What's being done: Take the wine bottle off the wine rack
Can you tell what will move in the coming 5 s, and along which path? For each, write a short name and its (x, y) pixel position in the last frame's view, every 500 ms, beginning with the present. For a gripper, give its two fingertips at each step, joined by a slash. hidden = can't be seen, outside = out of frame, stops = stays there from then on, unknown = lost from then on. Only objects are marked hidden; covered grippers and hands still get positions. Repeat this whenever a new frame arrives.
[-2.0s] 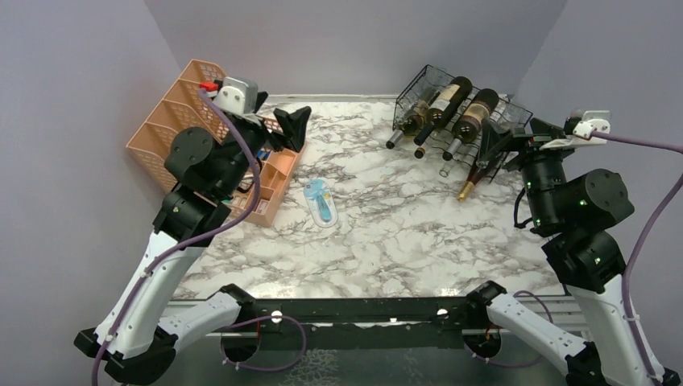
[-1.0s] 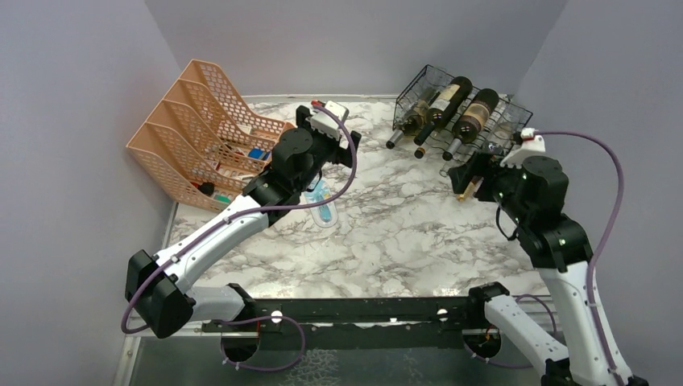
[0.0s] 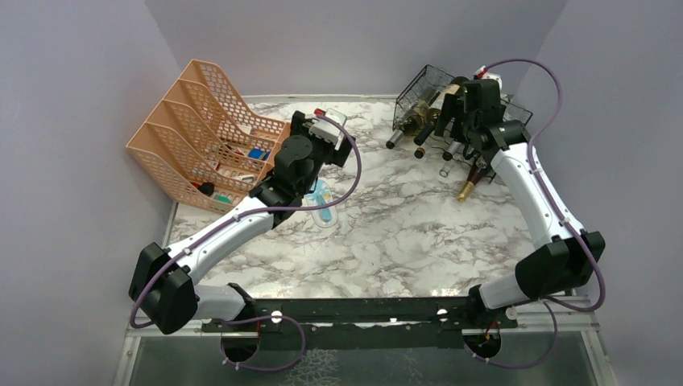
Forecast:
clear glass bottle: (498, 131) (498, 131) (498, 131) (498, 131) (498, 131) (498, 133) (482, 150) (459, 174) (436, 198) (403, 213) (387, 216)
robot's left gripper: (313, 120)/(345, 135) (322, 133)/(350, 151) (309, 127)/(338, 144) (300, 122)/(331, 136) (301, 122)/(331, 137) (295, 121)/(326, 134) (278, 115)/(311, 124) (308, 112)/(334, 123) (382, 186)/(390, 222) (403, 222)/(403, 256) (406, 234)/(404, 257)
robot's right gripper: (443, 127)/(477, 135) (489, 101)/(518, 117) (499, 116)/(522, 132) (492, 121)/(511, 136) (492, 126)/(508, 140) (494, 128)/(509, 142) (507, 109)/(519, 126) (469, 124)/(480, 139) (429, 188)/(437, 202) (386, 208)/(395, 222) (374, 211)/(383, 224)

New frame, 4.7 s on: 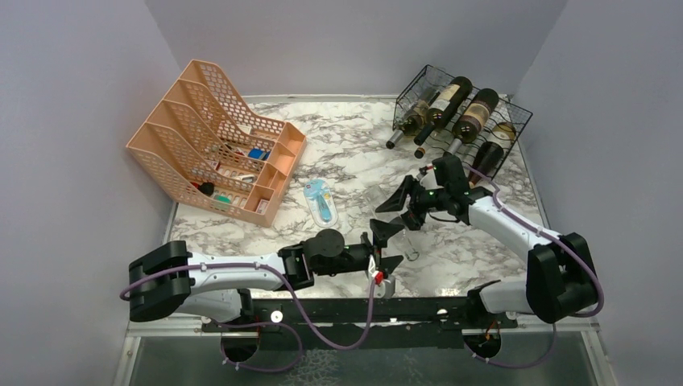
clear glass bottle: (391, 216) (385, 216) (383, 217) (380, 217) (373, 210) (352, 190) (320, 164) (319, 153) (326, 137) (327, 126) (327, 126)
robot's left gripper: (405, 228)/(404, 257) (406, 235)/(403, 256) (407, 238)/(404, 257) (408, 241)/(407, 252) (402, 232)/(402, 244) (370, 160)/(378, 169) (318, 128)/(329, 131) (310, 134)/(322, 136) (328, 95)/(339, 97) (323, 92)/(333, 94) (322, 92)/(333, 94)
robot's right gripper: (378, 210)/(388, 224) (372, 212)/(382, 225) (370, 214)/(380, 227) (366, 215)/(380, 231) (380, 190)/(403, 201) (411, 175)/(441, 182) (407, 183)/(437, 190) (407, 184)/(437, 190) (409, 185)/(439, 192) (412, 181)/(443, 182) (412, 178)/(443, 178)

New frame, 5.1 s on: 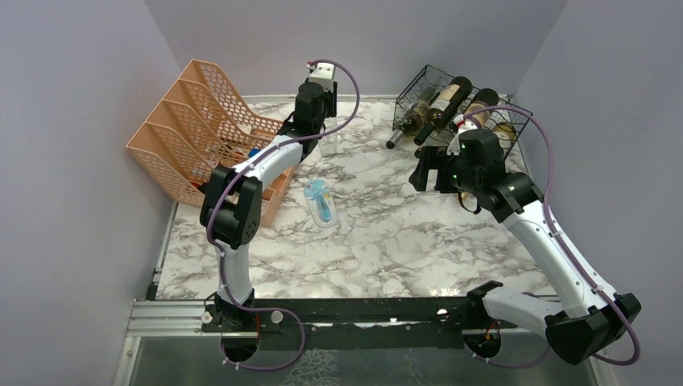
green wine bottle with brown label: (473, 119) (473, 119) (473, 119) (473, 119) (473, 119) (473, 119) (473, 119) (473, 119) (473, 119) (482, 123) (450, 144)
robot's left gripper: (321, 93)/(332, 95) (308, 88)/(339, 94) (281, 105)/(316, 111) (299, 115)/(331, 128) (308, 113)/(336, 130) (317, 118)/(342, 135) stops
robot's right gripper: (412, 178)/(443, 178) (417, 172)/(448, 173) (430, 191)/(463, 195) (424, 166)/(458, 175) (451, 133)/(479, 151) (443, 138)/(464, 155) (436, 141)/(450, 157) (441, 144)/(450, 156) (443, 143)/(447, 150) (453, 146)/(457, 153) (466, 149)/(472, 155)

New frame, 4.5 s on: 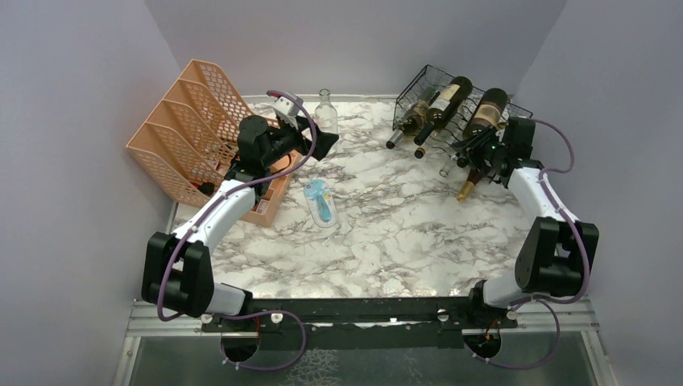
green wine bottle with brown label: (482, 123) (450, 144) (417, 165) (387, 185) (379, 195) (371, 205) (363, 214) (363, 209) (364, 195) (368, 191) (371, 189)
robot's left gripper: (314, 120)/(338, 135) (317, 118)/(339, 133) (349, 138)/(364, 168) (369, 179)/(374, 215) (374, 190)/(373, 222) (378, 201)/(373, 232) (378, 205)/(374, 232) (377, 195)/(380, 223) (372, 180)/(384, 206) (370, 176)/(384, 198) (375, 175)/(387, 196)
robot's right gripper: (453, 146)/(458, 152) (466, 149)/(472, 155) (428, 162)/(434, 163) (398, 225)/(405, 225) (390, 243)/(397, 243) (381, 250)/(388, 249) (378, 249)/(388, 248) (381, 213)/(407, 207) (405, 193)/(430, 180) (377, 173)/(398, 163) (371, 161)/(383, 156)

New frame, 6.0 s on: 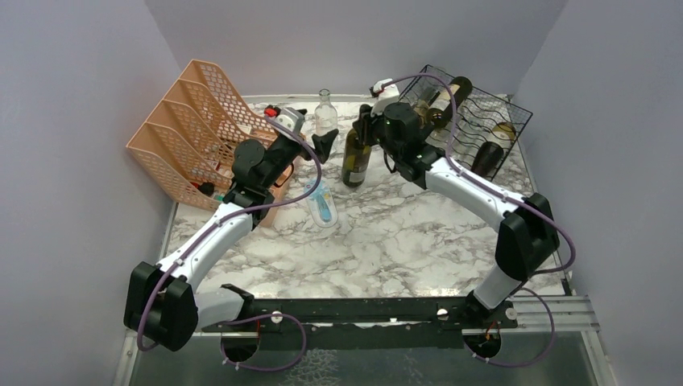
green wine bottle with brown label: (357, 151) (365, 131) (355, 126) stops
robot's left gripper: (307, 109)/(337, 128) (274, 109)/(308, 111) (282, 112)/(314, 117) (286, 110)/(314, 117) (294, 111)/(320, 120) (313, 111)/(341, 121) (311, 113)/(339, 127) (317, 117)/(343, 132) (322, 119)/(346, 134) stops
robot's right gripper: (356, 122)/(365, 120) (361, 104)/(370, 102) (351, 99)/(360, 97) (338, 96)/(362, 89) (369, 127)/(397, 122) (403, 170)/(435, 168) (416, 129)/(447, 138) (433, 101)/(458, 116) (437, 98)/(458, 117) (435, 102)/(455, 119) (436, 101)/(451, 117)

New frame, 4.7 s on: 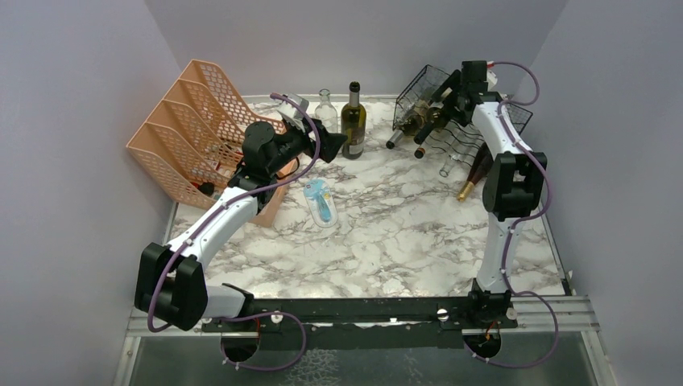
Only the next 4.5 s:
dark wine bottle with cream label: (445, 107) (446, 107) (447, 126) (448, 148) (441, 174) (424, 206) (398, 217) (388, 223) stops
robot's left gripper: (323, 121)/(347, 135) (322, 120)/(347, 134) (322, 120)/(347, 134) (342, 124)/(362, 143) (386, 187)/(390, 225) (406, 220)/(404, 256) (408, 228)/(405, 261) (410, 235)/(408, 258) (409, 240)/(407, 253) (403, 230)/(403, 241)
robot's right gripper: (435, 99)/(454, 117) (437, 100)/(452, 117) (443, 96)/(457, 114) (448, 124)/(460, 142) (432, 153)/(441, 172) (415, 193)/(421, 214) (388, 207)/(396, 228) (377, 213)/(387, 233) (376, 214)/(386, 235) (402, 182)/(416, 207)

